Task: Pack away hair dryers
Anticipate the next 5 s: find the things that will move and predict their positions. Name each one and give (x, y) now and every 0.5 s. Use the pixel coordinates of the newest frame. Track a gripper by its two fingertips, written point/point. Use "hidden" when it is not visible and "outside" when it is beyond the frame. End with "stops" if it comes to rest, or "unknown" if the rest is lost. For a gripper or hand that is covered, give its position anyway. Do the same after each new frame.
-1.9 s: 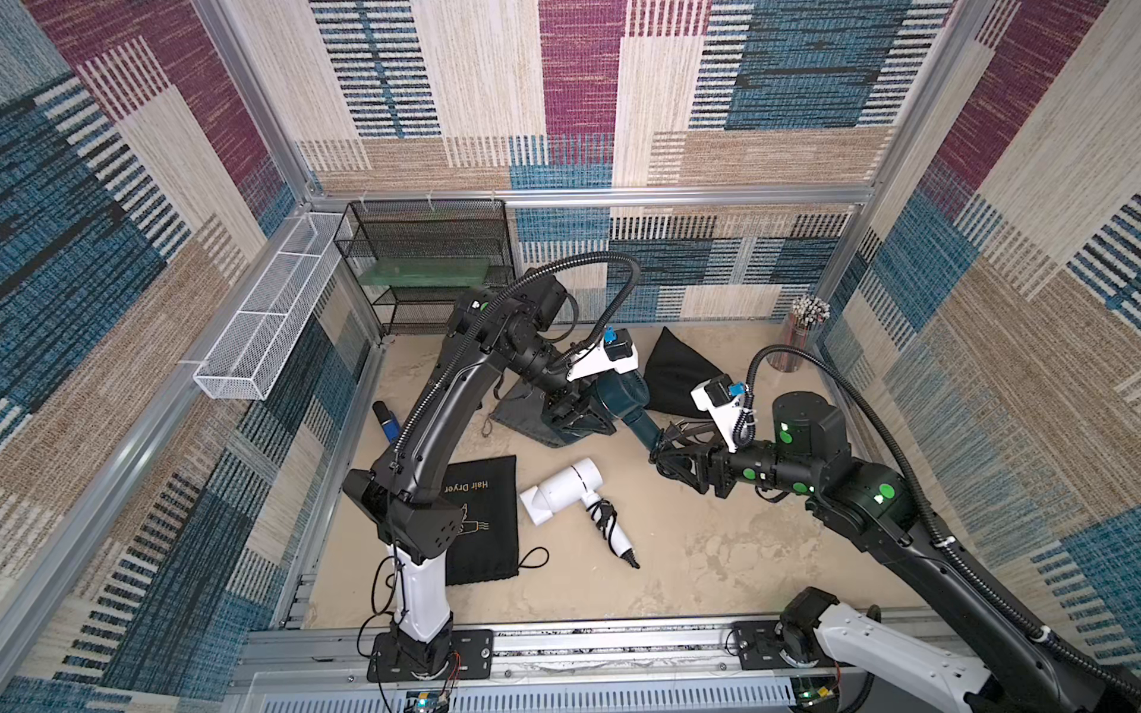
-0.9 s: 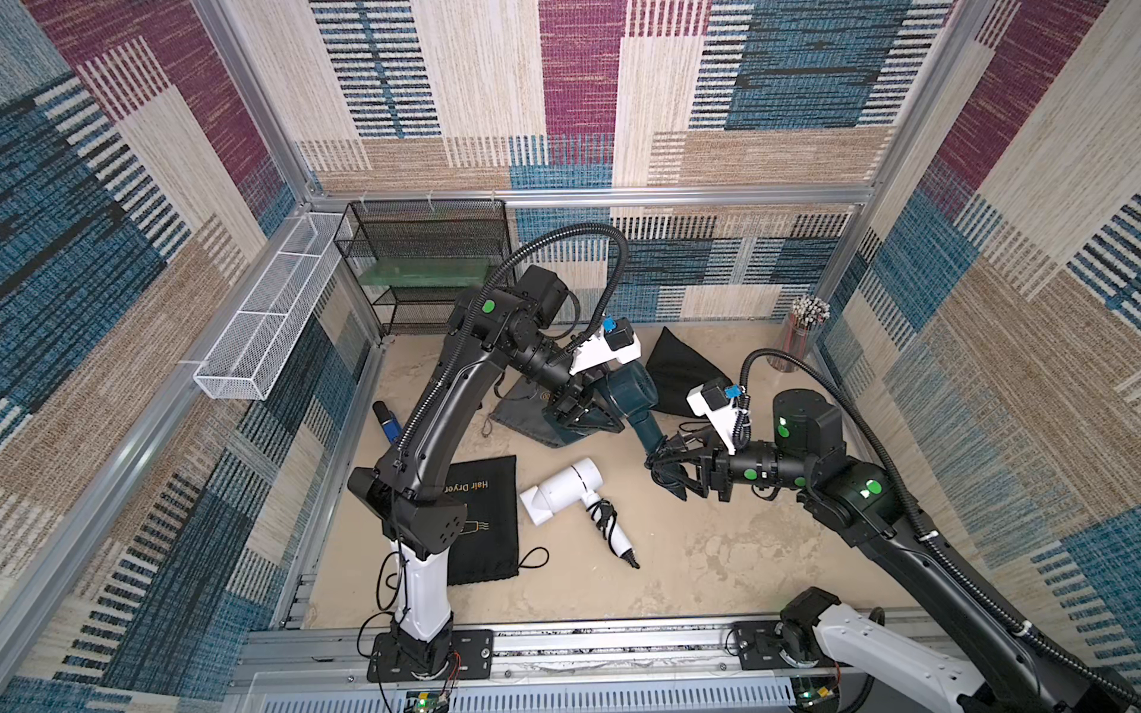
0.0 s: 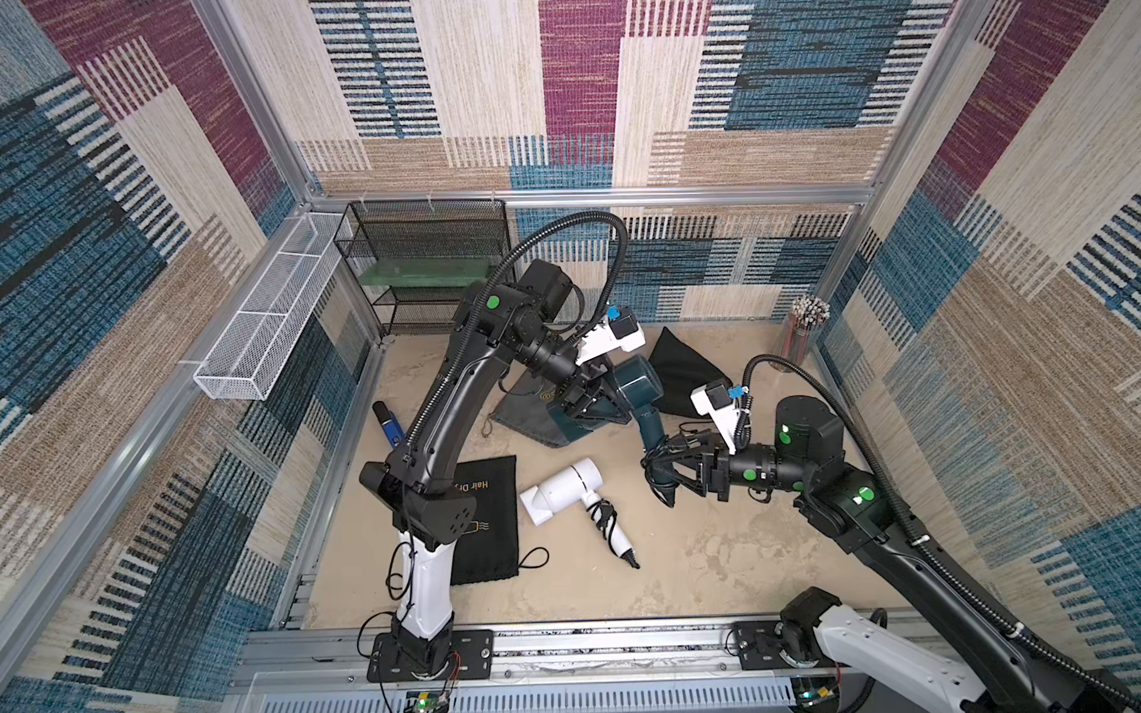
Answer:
teal hair dryer: (620, 410) (622, 410) (624, 408) (626, 406) (629, 403) (633, 397) (636, 394) (638, 389) (642, 387) (643, 385) (647, 378)
robot's left gripper: (628, 393)/(630, 418) (634, 396)/(638, 416) (635, 397)/(639, 416) (641, 394)/(645, 413) (644, 395)/(648, 413) (646, 385)/(653, 402) (649, 384)/(655, 398) (652, 379)/(658, 393) (656, 379)/(661, 393) (658, 380)/(663, 395) (658, 363)/(664, 374)
robot's right gripper: (651, 466)/(656, 454) (634, 472)/(639, 461) (626, 467)/(632, 459) (625, 455)/(631, 448) (626, 452)/(633, 445) (650, 443)/(669, 432) (649, 427)/(665, 415) (645, 408)/(654, 399) (654, 406)/(658, 400) (657, 406)/(661, 400) (667, 411)/(673, 405)

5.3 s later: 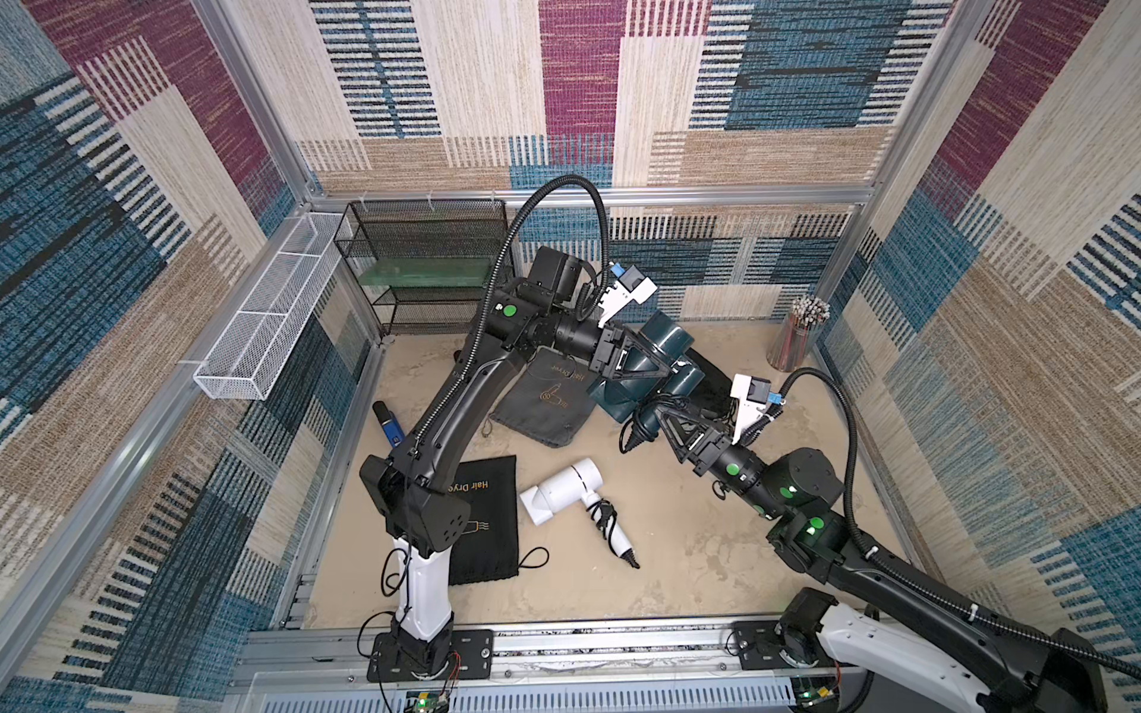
teal hair dryer: (649, 373) (652, 375) (655, 377) (672, 375) (691, 385) (700, 390) (705, 389) (706, 389) (705, 388) (669, 403) (619, 428)
grey drawstring pouch: (551, 401) (551, 401) (551, 401) (551, 401) (551, 401) (551, 401) (553, 398) (554, 395) (557, 394) (567, 398) (580, 403)
robot's left gripper: (661, 362)/(667, 371) (660, 361)/(667, 370) (663, 366)/(670, 375) (648, 346)/(661, 364) (543, 392)/(554, 409) (540, 426)/(544, 451) (543, 431)/(544, 451) (547, 434)/(548, 444) (549, 427)/(550, 428) (577, 374)/(577, 375) (587, 370)/(588, 371)
robot's right gripper: (657, 407)/(664, 401) (651, 393)/(655, 389) (657, 398)/(661, 394) (670, 394)/(675, 391) (698, 402)/(708, 403) (698, 407)/(709, 408) (705, 404)/(716, 406) (707, 405)/(718, 407) (704, 406)/(715, 408) (678, 411)/(690, 410) (609, 456)/(622, 451)

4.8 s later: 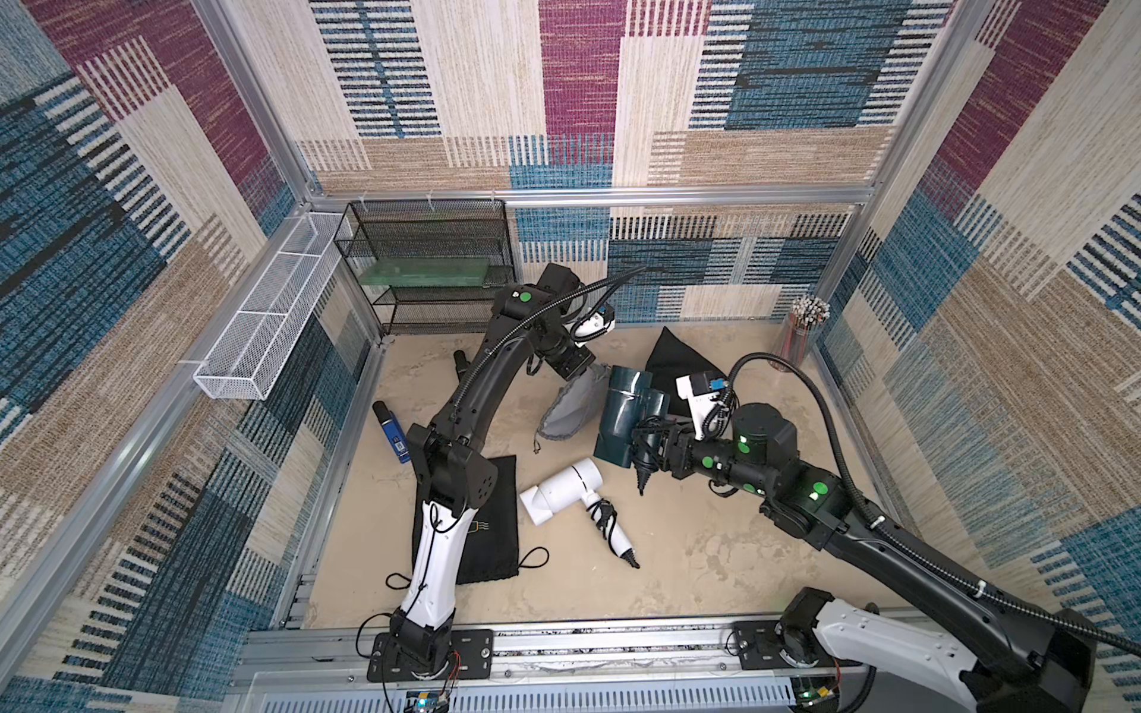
teal hair dryer: (629, 421) (603, 440) (608, 440) (606, 438) (603, 440) (609, 441) (607, 445) (613, 449) (628, 440) (620, 428) (617, 428)
grey drawstring pouch: (576, 403) (587, 403) (590, 399) (583, 401) (592, 387) (614, 379) (610, 385) (609, 384) (608, 380) (636, 401) (613, 396)
robot's left gripper: (583, 371)/(584, 372) (593, 370)/(593, 371) (591, 375)/(592, 376) (608, 384)/(609, 385) (618, 394)/(619, 395) (619, 414)/(620, 414) (634, 417)/(635, 417) (638, 421)/(639, 421) (642, 394)/(642, 394) (620, 368)/(620, 368) (618, 365)/(619, 366)
robot's right gripper: (633, 433)/(646, 430) (593, 462)/(607, 458) (609, 451)/(626, 448) (606, 444)/(623, 440) (601, 442)/(616, 439) (614, 439)/(628, 438) (610, 440)/(622, 439) (616, 444)/(627, 444) (620, 423)/(635, 424) (625, 408)/(641, 406) (632, 422)/(649, 418)

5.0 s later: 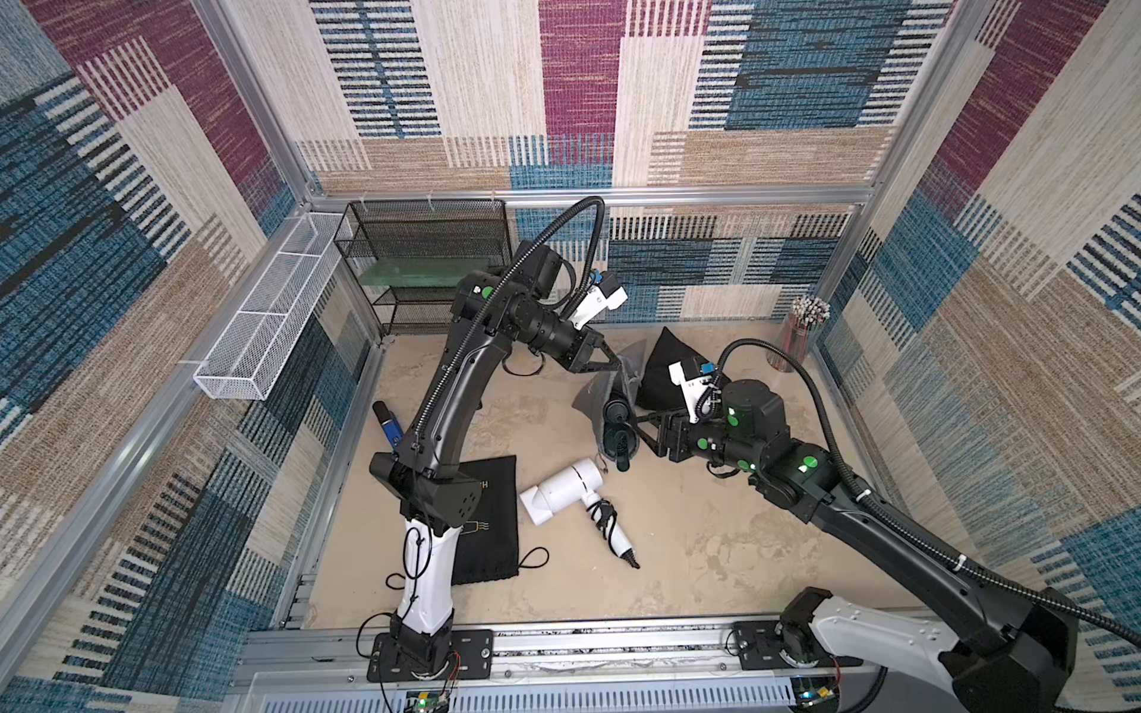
teal hair dryer: (617, 428) (613, 424) (616, 428) (621, 426) (614, 417) (598, 419) (603, 418) (603, 411) (596, 412) (594, 418) (608, 439)
grey drawstring pouch: (611, 396) (626, 383) (592, 390) (604, 395) (623, 386) (578, 402) (609, 409) (599, 402) (591, 403) (599, 412) (621, 444)
robot's left gripper: (618, 366)/(619, 366) (622, 375)/(622, 376) (624, 378)/(625, 378) (621, 381)/(621, 381) (591, 373)/(592, 373) (588, 365)/(589, 365) (573, 372)/(574, 372) (571, 372)/(572, 372) (573, 353)/(574, 353) (575, 365)/(576, 365) (574, 370)/(593, 372)
robot's right gripper: (630, 424)/(648, 419) (620, 430)/(637, 425) (628, 423)/(639, 419) (635, 419)/(637, 418) (644, 399)/(645, 398) (621, 413)/(623, 413) (632, 404)/(633, 404) (635, 393)/(636, 393) (622, 405)/(623, 404) (611, 422)/(612, 422) (620, 415)/(621, 415)

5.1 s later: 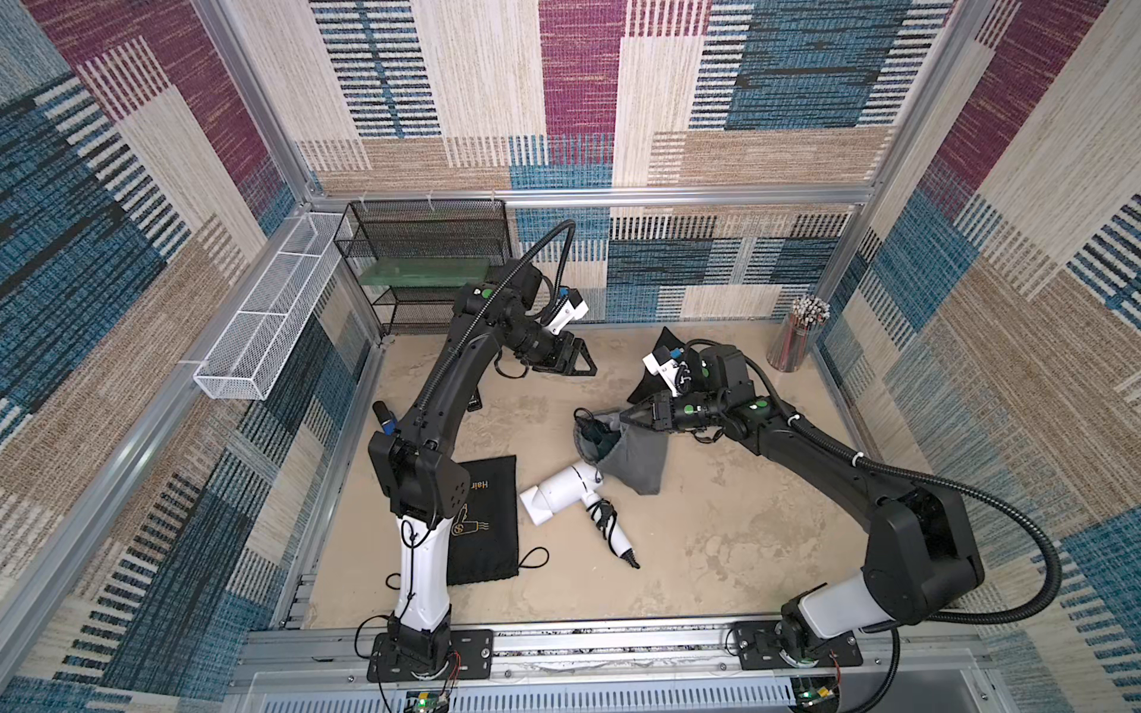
teal hair dryer: (610, 442) (615, 427) (609, 416) (608, 408) (611, 403) (615, 399) (615, 400) (619, 410) stops
grey drawstring pouch: (624, 449) (629, 438) (625, 431) (620, 422) (616, 414) (611, 405) (606, 403) (611, 418) (618, 428) stops
robot's left gripper: (573, 369)/(594, 372) (551, 400)/(573, 399) (553, 412)/(575, 406) (567, 417)/(583, 408) (575, 419)/(581, 415) (600, 361)/(602, 361) (603, 365)/(604, 365) (602, 379)/(611, 379) (582, 390)/(594, 394) (595, 386)/(603, 398) (600, 390)/(605, 406)
robot's right gripper: (621, 417)/(622, 417) (624, 405)/(625, 405) (618, 391)/(619, 391) (612, 388)/(612, 388) (611, 387)/(612, 387) (617, 402)/(619, 402) (628, 404)/(629, 404) (626, 418)/(628, 418) (624, 428)/(626, 428) stops

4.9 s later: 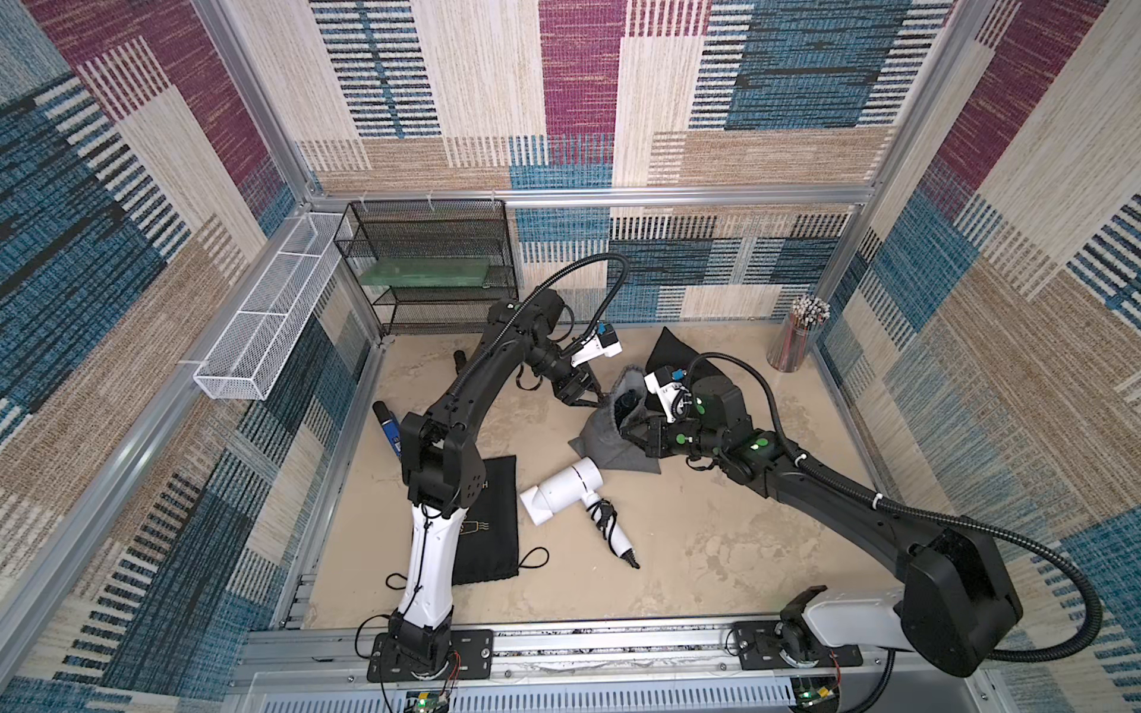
teal hair dryer: (620, 419) (620, 419) (620, 419) (628, 444) (631, 442) stops
robot's left gripper: (599, 390)/(605, 405) (603, 397)/(606, 409) (596, 408)/(596, 408) (606, 426)/(606, 427) (605, 414)/(606, 415) (606, 412)/(606, 412) (606, 411)/(606, 412) (608, 411)/(608, 412) (608, 412)/(608, 413) (608, 411)/(608, 411) (606, 400)/(606, 401)
robot's right gripper: (620, 433)/(622, 433) (620, 433)/(621, 432) (620, 433)/(622, 433) (627, 443)/(629, 443) (655, 447)/(669, 444) (672, 491)/(689, 490) (674, 484)/(694, 484) (660, 474)/(679, 472) (660, 463)/(675, 461) (669, 457)/(672, 457) (674, 453)/(676, 452)

